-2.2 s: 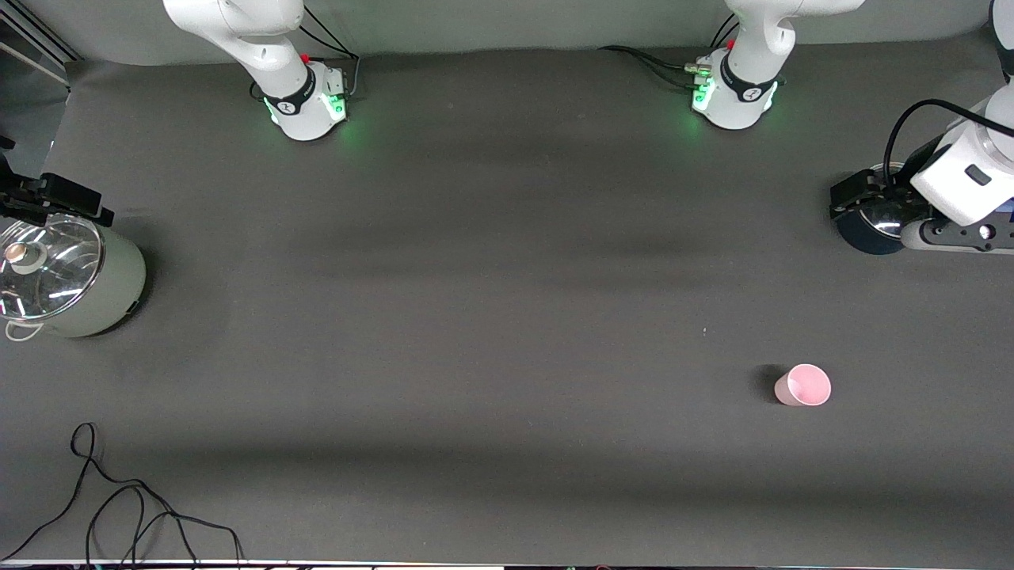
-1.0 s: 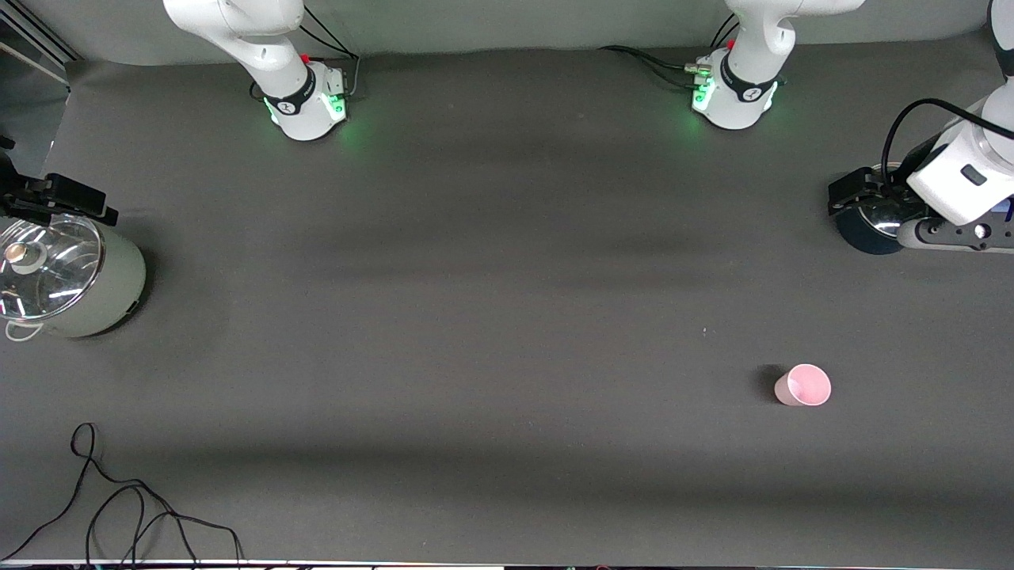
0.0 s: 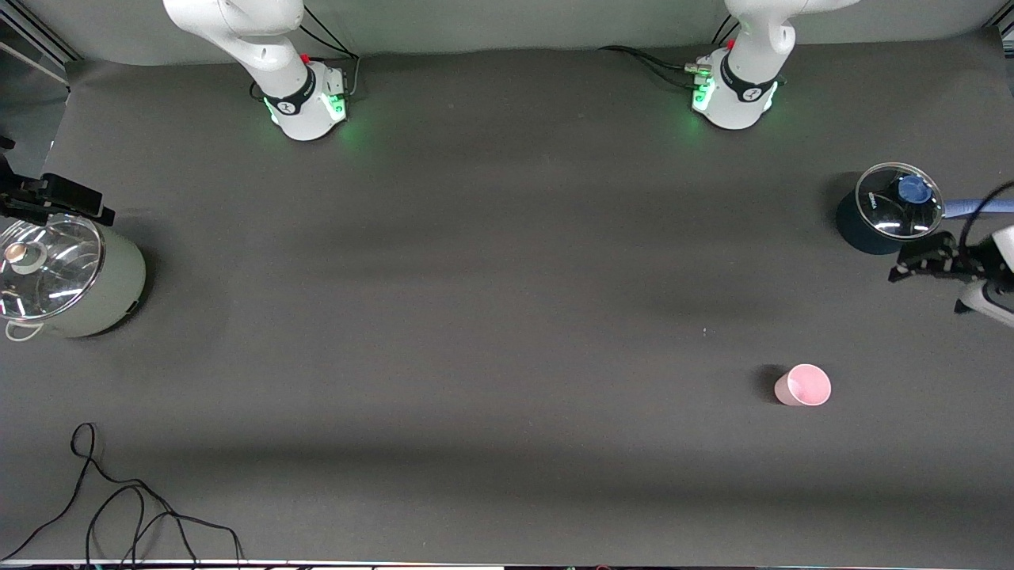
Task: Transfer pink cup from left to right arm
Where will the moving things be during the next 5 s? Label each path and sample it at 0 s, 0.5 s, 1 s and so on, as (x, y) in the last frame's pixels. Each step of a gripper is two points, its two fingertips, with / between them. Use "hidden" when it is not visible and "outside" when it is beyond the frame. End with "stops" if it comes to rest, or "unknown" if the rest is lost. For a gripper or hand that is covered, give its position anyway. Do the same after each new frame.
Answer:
pink cup: (803, 385) (803, 385) (803, 385) (803, 385) (803, 385) (803, 385) (803, 385) (803, 385) (803, 385) (802, 385) (814, 408)
robot's left gripper: (892, 277)/(952, 307) (899, 326)/(937, 368) (890, 340)/(913, 387) (851, 351)/(872, 395) (820, 355)/(839, 398) (806, 356)/(826, 397) (800, 358)/(821, 398) (789, 362)/(809, 403) (784, 368)/(805, 408) (781, 377)/(796, 406) (793, 393)/(809, 424)

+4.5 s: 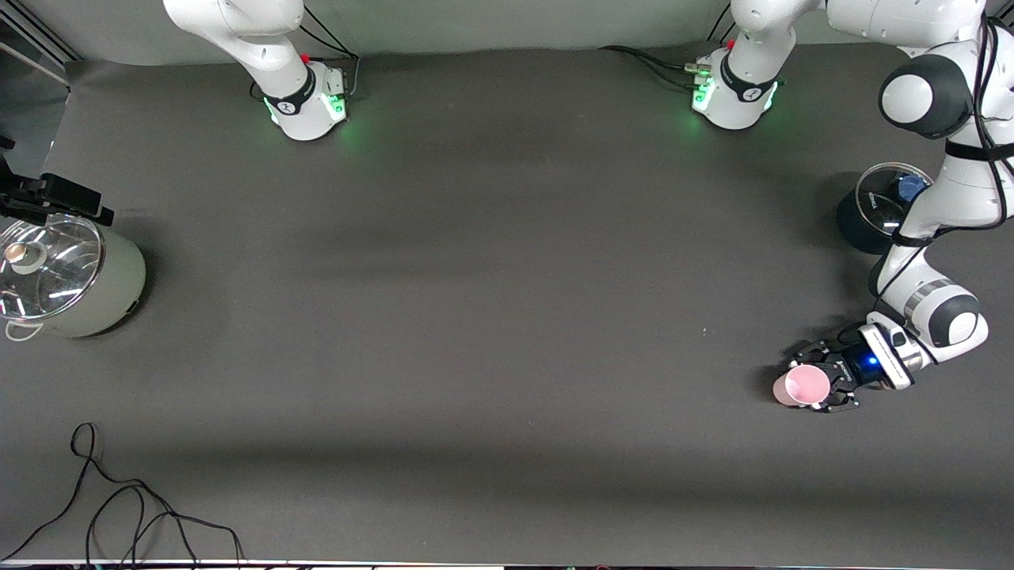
pink cup: (802, 385) (814, 409) (827, 434) (798, 434) (719, 392) (609, 314) (525, 248) (504, 230) (507, 233) (512, 237) (516, 239)
robot's left gripper: (781, 377)/(796, 406) (794, 394)/(811, 425) (808, 418)/(827, 453) (774, 423)/(799, 458) (691, 382)/(722, 412) (585, 300)/(618, 330) (505, 233)/(532, 265) (492, 224)/(519, 258) (495, 228)/(523, 262) (497, 230)/(526, 264) (502, 234)/(532, 267)
robot's right gripper: (48, 219)/(109, 219) (46, 219)/(107, 220) (44, 218)/(104, 220) (60, 228)/(119, 229) (61, 229)/(119, 230) (61, 226)/(119, 227) (140, 205)/(188, 217) (281, 203)/(328, 229) (396, 204)/(442, 231) (441, 217)/(494, 234) (449, 238)/(506, 243)

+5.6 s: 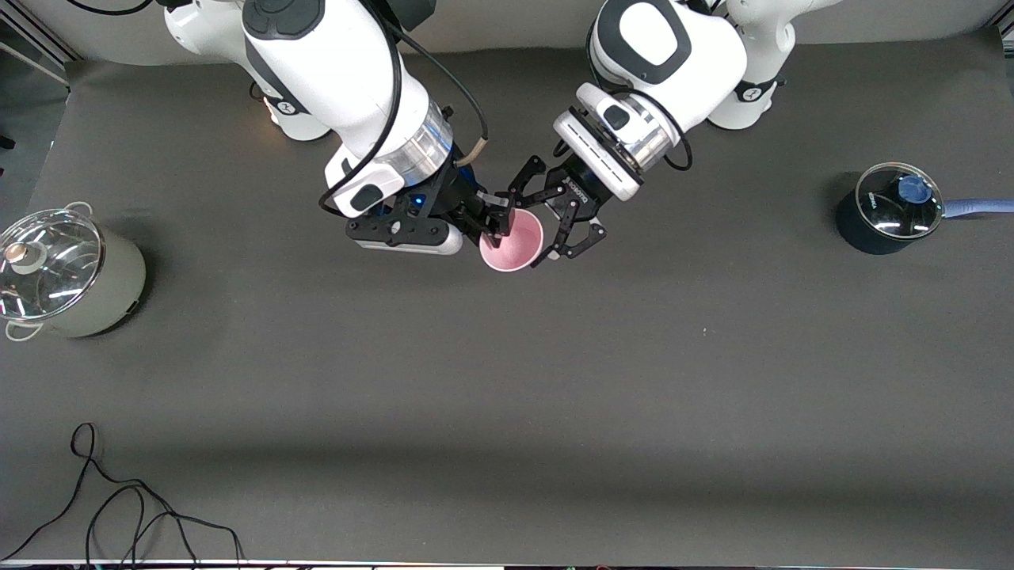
pink cup: (512, 239) (507, 243) (483, 254) (388, 286) (294, 326) (280, 358) (283, 358) (286, 356) stops
robot's left gripper: (500, 231)/(529, 265) (499, 230)/(530, 264) (501, 224)/(544, 271) (563, 288)/(611, 328) (664, 354)/(712, 393) (731, 348)/(771, 396) (785, 309)/(812, 362) (834, 273)/(857, 323) (847, 254)/(885, 297) (858, 247)/(911, 276) (858, 246)/(922, 261)
robot's right gripper: (482, 242)/(500, 243) (488, 243)/(493, 243) (473, 255)/(478, 255) (352, 297)/(357, 296) (247, 332)/(251, 331) (262, 364)/(266, 363) (269, 362)/(273, 361) (261, 362)/(275, 360) (229, 353)/(271, 347) (153, 291)/(202, 283) (81, 239)/(138, 238)

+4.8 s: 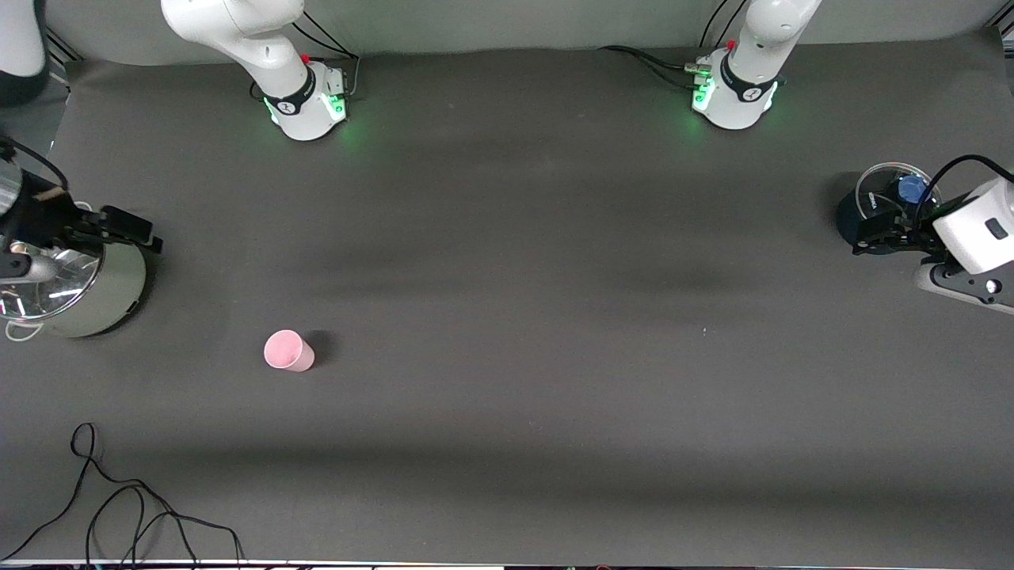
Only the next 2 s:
robot's left gripper: (857, 249)/(919, 267) (860, 244)/(928, 255) (849, 246)/(916, 254) (846, 237)/(916, 244) (842, 237)/(911, 245)
robot's right gripper: (103, 251)/(158, 248) (60, 229)/(118, 231) (70, 232)/(127, 233) (77, 237)/(136, 236) (78, 239)/(137, 238)

